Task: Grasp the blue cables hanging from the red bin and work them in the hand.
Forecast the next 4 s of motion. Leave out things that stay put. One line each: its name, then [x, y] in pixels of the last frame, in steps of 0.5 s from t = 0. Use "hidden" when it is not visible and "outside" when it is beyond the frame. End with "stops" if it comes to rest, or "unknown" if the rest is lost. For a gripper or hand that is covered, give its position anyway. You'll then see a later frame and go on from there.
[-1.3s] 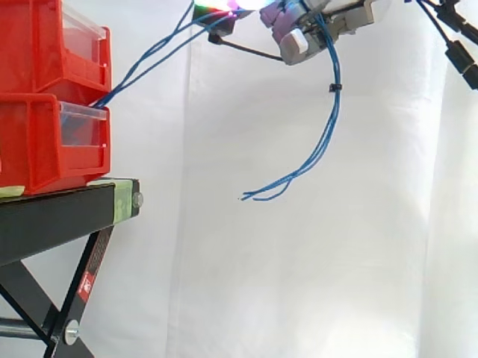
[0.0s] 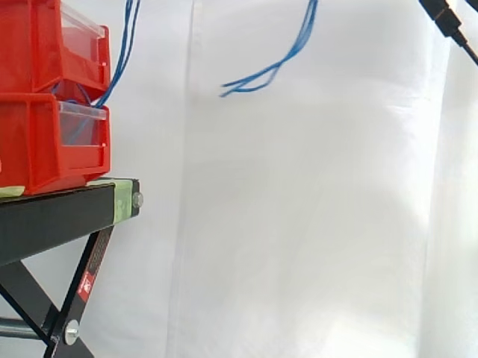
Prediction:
blue cable bundle: [305, 31] [311, 38] [317, 45] [321, 46] [322, 48] [322, 51] stops

